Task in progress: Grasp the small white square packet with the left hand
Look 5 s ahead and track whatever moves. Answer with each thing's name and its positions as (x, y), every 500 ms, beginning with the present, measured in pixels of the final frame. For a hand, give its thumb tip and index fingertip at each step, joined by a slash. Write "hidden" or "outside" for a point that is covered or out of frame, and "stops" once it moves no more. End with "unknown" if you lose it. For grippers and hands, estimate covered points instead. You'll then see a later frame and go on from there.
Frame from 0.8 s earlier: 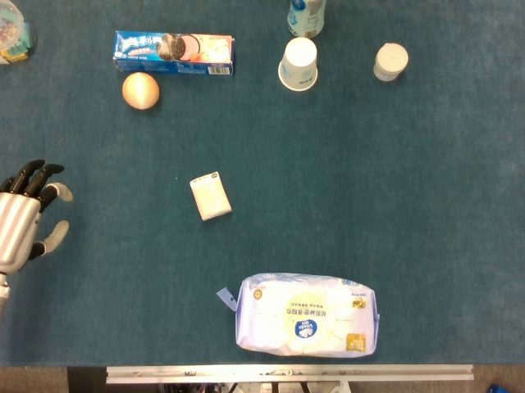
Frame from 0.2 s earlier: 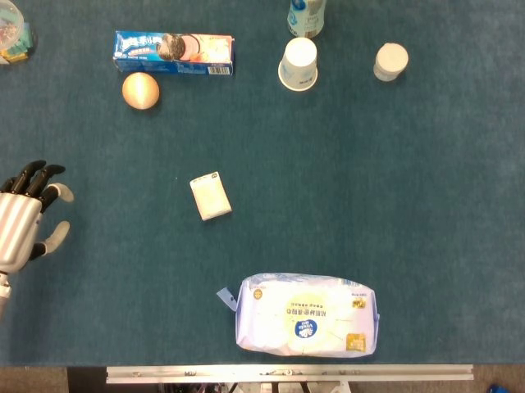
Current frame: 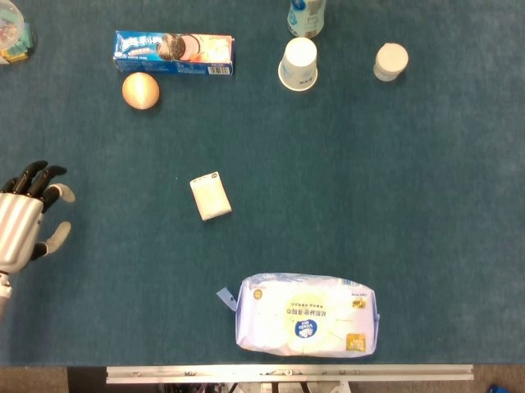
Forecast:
five-fingered robot hand: (67, 224)/(72, 199) (65, 220)/(78, 201) (71, 228)/(97, 196) (105, 242)/(141, 201) (141, 247)/(178, 210) (166, 243)/(204, 208) (174, 239)/(213, 206) (177, 239)/(216, 207) (176, 242)/(214, 211) (176, 240)/(215, 207) (172, 240)/(210, 209)

